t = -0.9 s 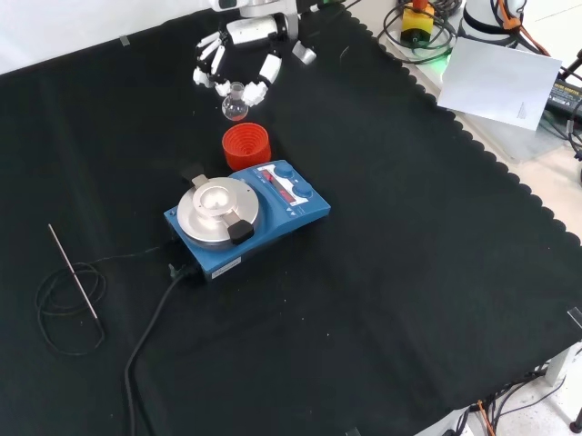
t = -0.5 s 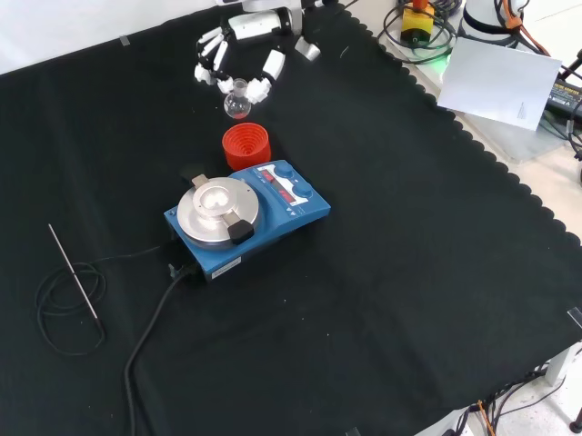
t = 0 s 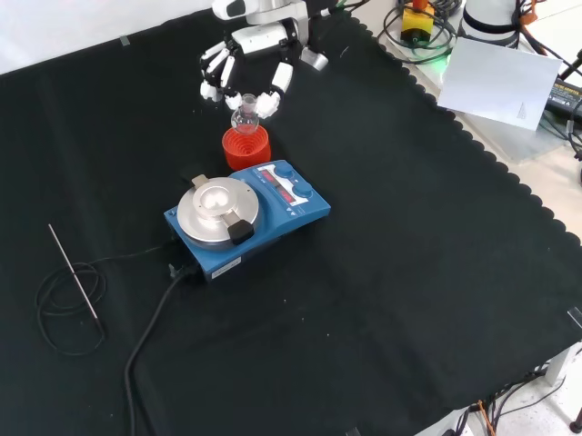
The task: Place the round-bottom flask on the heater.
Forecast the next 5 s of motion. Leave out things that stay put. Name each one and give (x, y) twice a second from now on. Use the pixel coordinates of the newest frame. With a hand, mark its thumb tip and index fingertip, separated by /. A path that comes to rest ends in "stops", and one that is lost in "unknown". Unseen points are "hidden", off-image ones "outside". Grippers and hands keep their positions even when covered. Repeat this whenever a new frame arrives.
clear round-bottom flask: (246, 116) (223, 122) (201, 128) (204, 146) (210, 159) (212, 173) (210, 179) (212, 181) (215, 186) stops
white five-fingered robot hand: (260, 108)/(236, 104) (238, 113)/(214, 109) (216, 118)/(191, 114) (217, 134)/(192, 133) (222, 147)/(198, 147) (224, 160)/(199, 162) (223, 166)/(198, 168) (224, 168)/(199, 171) (227, 173)/(202, 176) (228, 176)/(203, 180) (226, 176)/(198, 179)

